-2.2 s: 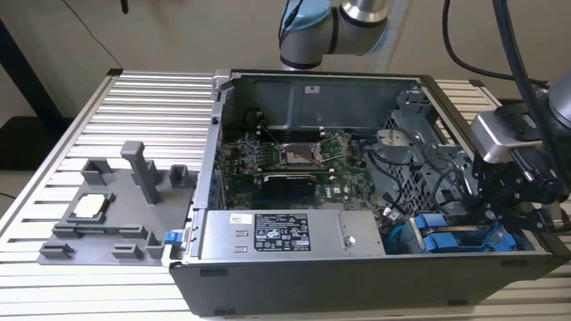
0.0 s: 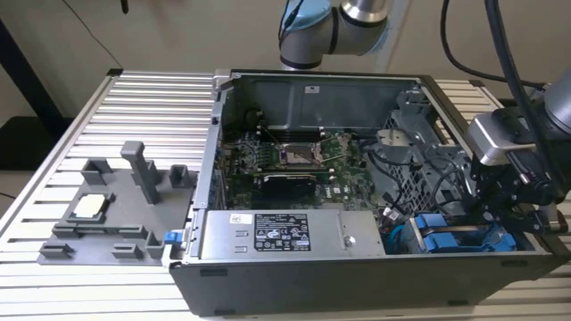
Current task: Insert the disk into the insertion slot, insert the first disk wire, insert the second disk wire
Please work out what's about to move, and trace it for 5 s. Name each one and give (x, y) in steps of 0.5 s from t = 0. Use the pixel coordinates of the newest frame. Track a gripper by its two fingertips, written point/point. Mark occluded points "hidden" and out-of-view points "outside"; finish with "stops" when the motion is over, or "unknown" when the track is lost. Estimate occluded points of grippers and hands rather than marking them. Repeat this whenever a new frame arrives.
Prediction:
gripper: (473, 212)/(477, 219) (472, 209)/(479, 221) (477, 204)/(483, 216) (482, 198)/(489, 210) (486, 192)/(494, 204) (490, 188)/(497, 200) (490, 188)/(497, 200) (486, 182)/(493, 194) (477, 171)/(484, 182) (469, 165)/(476, 176) (455, 164)/(461, 175)

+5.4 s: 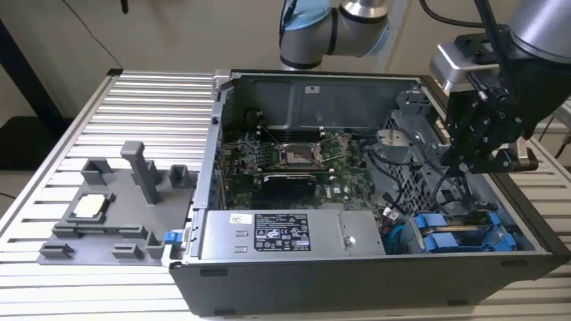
gripper: (447, 164)/(453, 174) (437, 159)/(442, 169) (433, 158)/(438, 168) (429, 157)/(434, 168) (423, 157)/(427, 168) (417, 158)/(421, 169) (414, 160)/(418, 170) (411, 161)/(415, 171) stops

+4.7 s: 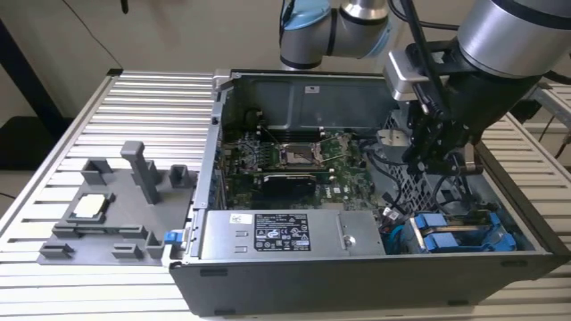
black disk data cable: (389, 161) (389, 161) (389, 161) (389, 161) (389, 161) (389, 162) (389, 163) (393, 168) (399, 171) (409, 172) (417, 173)
gripper: (409, 161)/(414, 171) (409, 161)/(414, 171) (410, 161)/(413, 171) (410, 164)/(412, 168) (411, 164)/(412, 168) (410, 164)/(412, 168) (412, 168)/(414, 172) (416, 178)/(418, 182) (424, 182)/(426, 186) (438, 185)/(440, 189) (447, 193)/(449, 197)

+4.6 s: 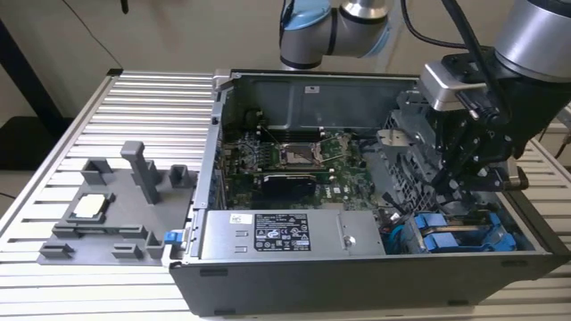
black disk data cable: (411, 172) (418, 174) (423, 176) (427, 178) (430, 180) stops
gripper: (440, 187)/(443, 190) (448, 194)/(451, 198) (456, 201)/(458, 205) (458, 203)/(461, 207) (459, 205)/(462, 210) stops

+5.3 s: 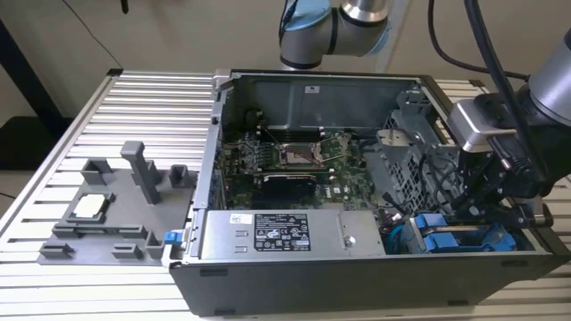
gripper: (461, 209)/(464, 214) (461, 210)/(463, 215) (461, 211)/(463, 216) (461, 212)/(463, 217) (460, 214)/(462, 218) (460, 214)/(462, 218) (459, 213)/(462, 220) (460, 209)/(465, 219) (466, 201)/(472, 211) (473, 194)/(479, 204) (474, 193)/(479, 203)

